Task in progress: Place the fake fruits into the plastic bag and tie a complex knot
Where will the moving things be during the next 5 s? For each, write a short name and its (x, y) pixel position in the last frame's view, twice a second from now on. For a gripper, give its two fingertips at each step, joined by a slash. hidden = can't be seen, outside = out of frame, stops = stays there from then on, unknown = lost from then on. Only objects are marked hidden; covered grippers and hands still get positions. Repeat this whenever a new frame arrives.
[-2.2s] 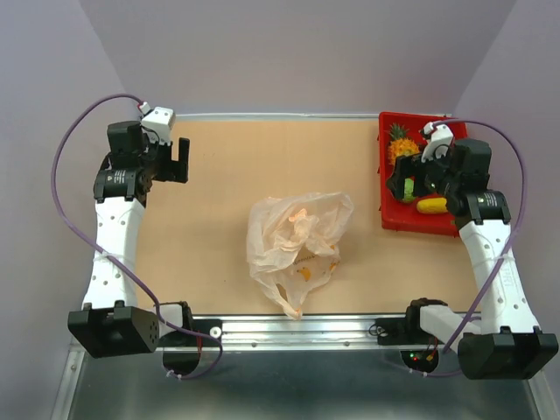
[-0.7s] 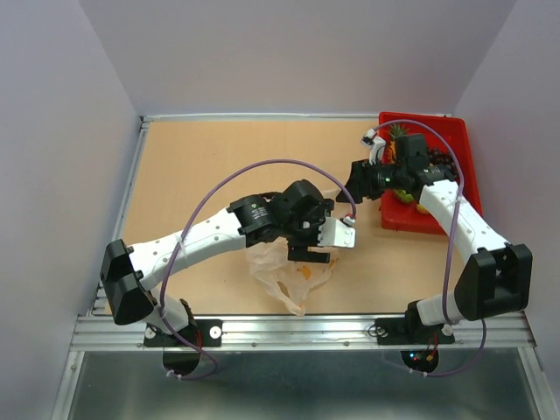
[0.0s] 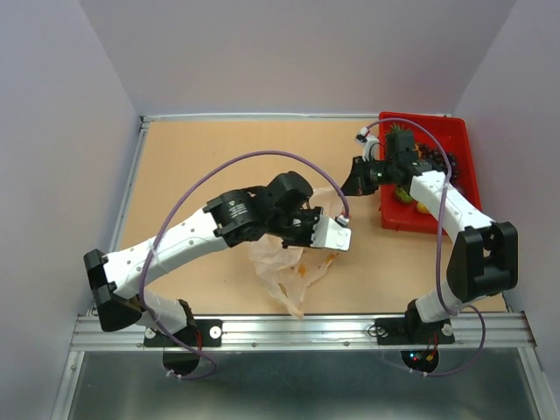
translucent plastic bag: (295, 243) (295, 242) (293, 238) (289, 240) (288, 240) (285, 240) (280, 240) (287, 213) (292, 207) (297, 203) (298, 215)
robot's left gripper: (317, 237)/(317, 237) (315, 208)/(316, 243) (309, 227)/(310, 237) (298, 207)/(303, 240) (298, 219)/(304, 245) (319, 181)/(319, 181) (284, 181)/(284, 181) (286, 168)/(286, 168) (264, 157)/(266, 161) (220, 140)/(244, 177) (264, 175)/(280, 202)
robot's right gripper: (338, 193)/(338, 193) (335, 189)/(335, 189) (336, 186)/(336, 186) (334, 190)/(334, 190) (332, 189)/(332, 189) (322, 190)/(322, 190) (313, 169)/(330, 163) (315, 202)/(328, 191) (309, 195)/(309, 195) (301, 170)/(301, 170) (286, 185)/(286, 185)

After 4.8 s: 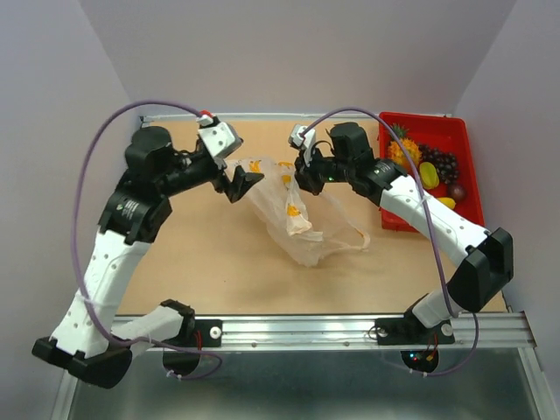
translucent plastic bag: (301, 212) (292, 219) (288, 219) (282, 215) (280, 219) (287, 224) (287, 228) (288, 230) (288, 233) (287, 225) (286, 208)
robot's left gripper: (244, 141)/(264, 174) (270, 174)/(287, 200) (274, 197)/(283, 210) (275, 206)/(275, 206) (266, 212)/(266, 212) (256, 168)/(275, 199) (265, 177)/(291, 198) (277, 186)/(304, 204) (272, 194)/(282, 201) (275, 198)/(275, 198) (283, 200)/(283, 200)
robot's right gripper: (288, 182)/(288, 182) (279, 192)/(279, 192) (279, 192)/(279, 192) (294, 225)/(307, 199) (310, 204)/(310, 204) (292, 186)/(292, 186) (291, 191)/(291, 191) (290, 191)/(290, 191) (289, 196)/(289, 196) (305, 204)/(318, 178) (324, 205)/(324, 205)

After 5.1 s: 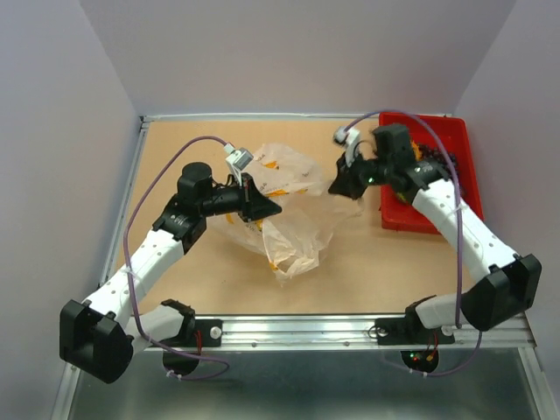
translucent plastic bag: (285, 205) (287, 202) (284, 195) (278, 185) (281, 182) (284, 181) (287, 179) (287, 179) (288, 178) (292, 176) (293, 176)
round green fruit: (406, 190) (406, 190) (406, 190) (406, 190) (405, 190) (403, 188) (402, 158) (329, 169) (286, 182) stops
robot's left gripper: (281, 208)/(281, 208) (276, 200)/(276, 200) (267, 178)/(267, 178) (261, 167)/(261, 167) (262, 167)/(262, 167) (265, 166)/(265, 166) (266, 165)/(266, 165) (278, 167)/(278, 167) stops
robot's right gripper: (331, 188)/(331, 188) (328, 166)/(339, 153) (355, 137)/(378, 134) (401, 169)/(428, 170) (394, 184)/(419, 186) (395, 193)/(413, 195) (391, 160)/(409, 159) (318, 175)/(332, 166) (308, 178)/(328, 167) (344, 179)/(364, 187) (336, 195)/(350, 201)

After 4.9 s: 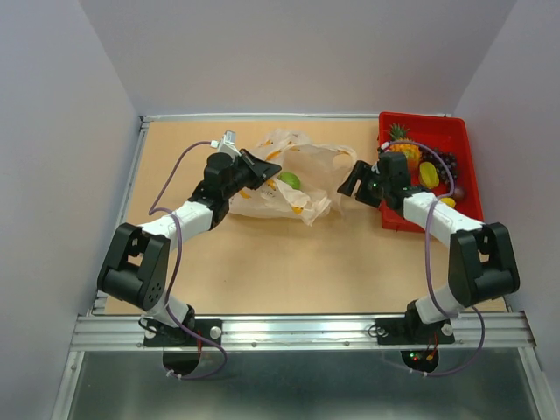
translucent plastic bag: (293, 176) (296, 174) (301, 165) (305, 189) (306, 189) (304, 190) (302, 192) (301, 192) (300, 194) stops
long yellow fruit: (436, 206) (436, 206) (436, 206) (436, 206) (436, 206) (436, 206) (436, 206) (436, 206) (436, 206) (435, 208) (400, 165)
robot's left gripper: (280, 167)/(280, 167) (282, 169)/(282, 169) (274, 173)/(274, 173) (266, 185)/(277, 183) (267, 162)/(285, 165) (275, 172)/(275, 172) (275, 172)/(275, 172) (274, 172)/(274, 172) (274, 174)/(274, 174) stops
robot's right gripper: (338, 190)/(354, 197) (326, 202)/(332, 205) (343, 155)/(343, 155) (340, 170)/(340, 170) (339, 173)/(339, 173) (336, 166)/(342, 164) (389, 128)/(411, 128) (422, 183)/(448, 180) (428, 203)/(438, 184) (425, 221)/(431, 205) (426, 175)/(433, 166)

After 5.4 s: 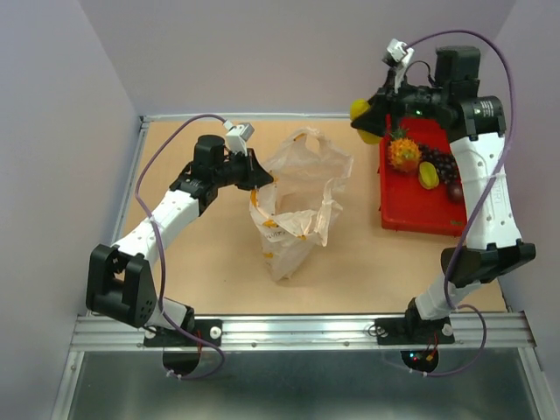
long yellow fruit: (366, 122) (302, 163) (295, 191) (291, 207) stops
yellow-green starfruit: (428, 175) hidden hidden (428, 175) (428, 175) (424, 174) (425, 171) (354, 143) (312, 126) hidden hidden
robot's right gripper: (353, 120)/(360, 109) (288, 168)/(296, 148) (345, 114)/(363, 106) (412, 147)/(438, 148) (416, 167)/(441, 164) (414, 179)/(435, 177) (418, 175)/(434, 174) (387, 112)/(404, 106) (295, 168)/(304, 153) (331, 109)/(355, 96) (384, 109)/(408, 109)

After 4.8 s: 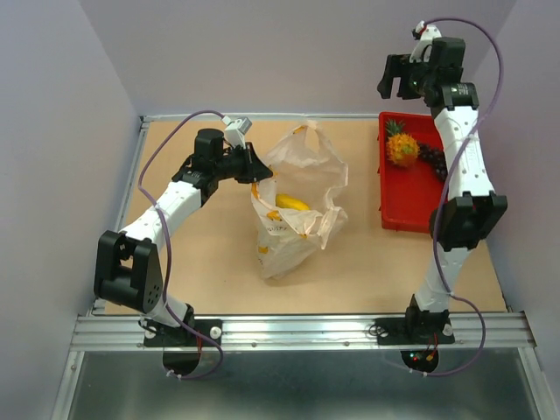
toy pineapple: (401, 145) (402, 149) (405, 156) (410, 168) (415, 181) (417, 185) (416, 145) (348, 134) (294, 172) (291, 197) (295, 208)
robot's right gripper: (378, 86)/(405, 84) (396, 120)/(419, 120) (393, 148)/(409, 146) (397, 166)/(422, 161) (394, 181)/(418, 177) (399, 187)/(409, 185) (401, 138)/(409, 137) (310, 109)/(315, 101) (271, 167)/(278, 152) (283, 145)/(302, 118) (416, 106)/(446, 102)

